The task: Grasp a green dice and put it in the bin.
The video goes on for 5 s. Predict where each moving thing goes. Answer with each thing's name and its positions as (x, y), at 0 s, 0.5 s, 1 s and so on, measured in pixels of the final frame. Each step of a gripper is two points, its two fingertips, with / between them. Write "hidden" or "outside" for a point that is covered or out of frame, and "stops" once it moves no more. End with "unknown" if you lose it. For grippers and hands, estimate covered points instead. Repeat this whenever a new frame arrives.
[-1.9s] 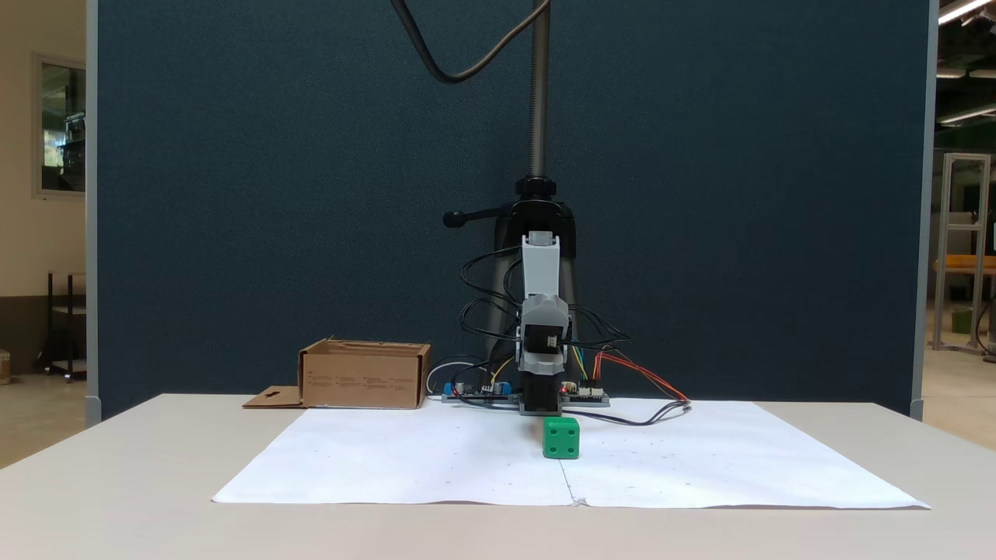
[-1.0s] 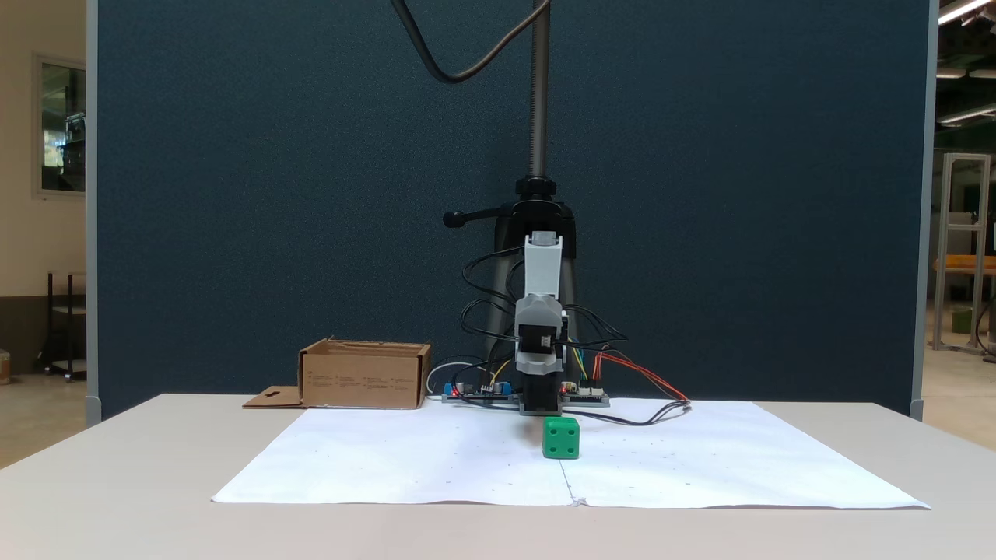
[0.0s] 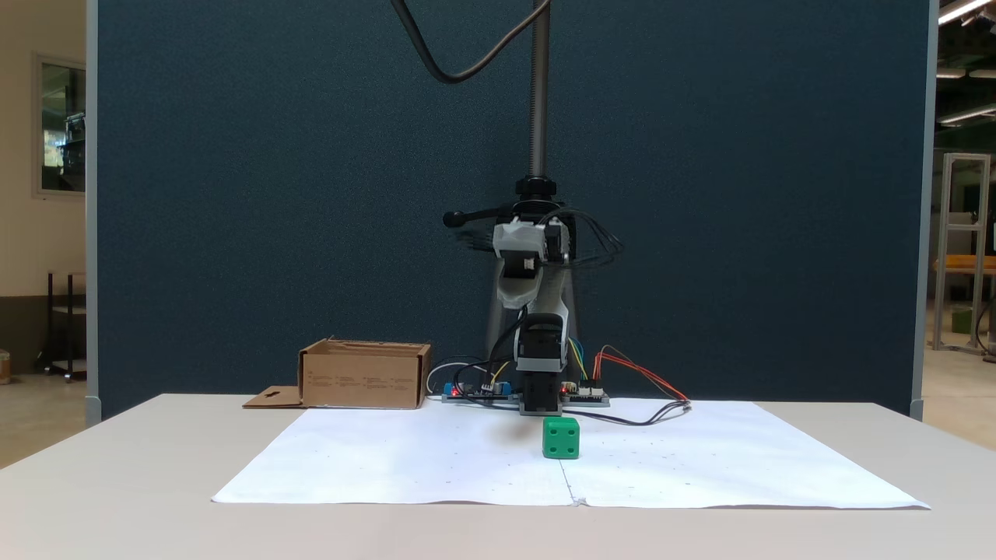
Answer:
green dice: (560, 437) (560, 437) (560, 437) (560, 437) (560, 437) (560, 437) (560, 437) (560, 437) (560, 437) (560, 437) (545, 414)
robot gripper: (512, 247)/(514, 303) (543, 352)/(543, 353) (549, 358)/(549, 356) (560, 353)/(559, 355) (566, 364)/(564, 366) (569, 385)/(566, 384) (567, 411)/(564, 408) (559, 434)/(557, 430) (556, 447)/(555, 441) (556, 455)/(555, 447) (538, 433)/(542, 426)

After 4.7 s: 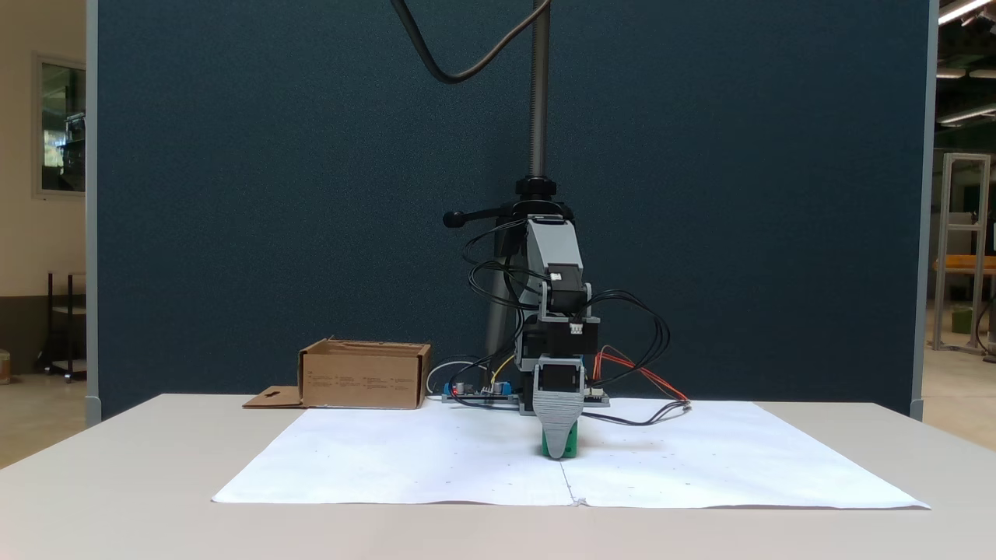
green dice: (560, 437) (535, 398) (510, 359) (486, 320) (409, 312) (369, 308) hidden hidden hidden hidden hidden
robot gripper: (556, 457)/(556, 448) (525, 417)/(533, 411) (495, 377)/(511, 373) (465, 338)/(489, 336) (387, 325)/(422, 328) (341, 327)/(387, 331) (331, 332)/(385, 339) (324, 291)/(375, 314) (379, 227)/(419, 272) (545, 213)/(551, 274) (554, 301)/(556, 346)

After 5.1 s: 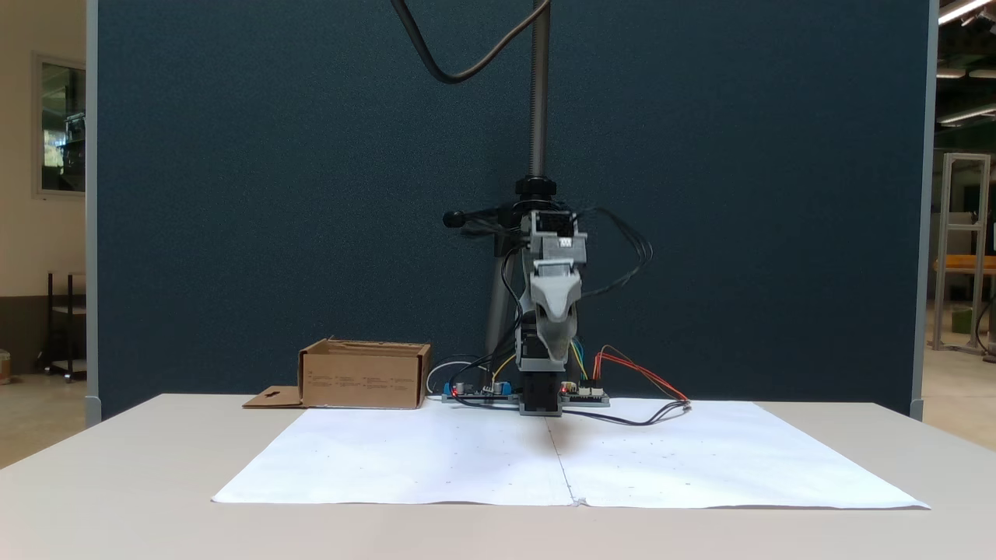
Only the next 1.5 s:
robot gripper: (556, 319)/(557, 361) (540, 312)/(545, 369) (529, 326)/(536, 386) (537, 423)/(538, 440)

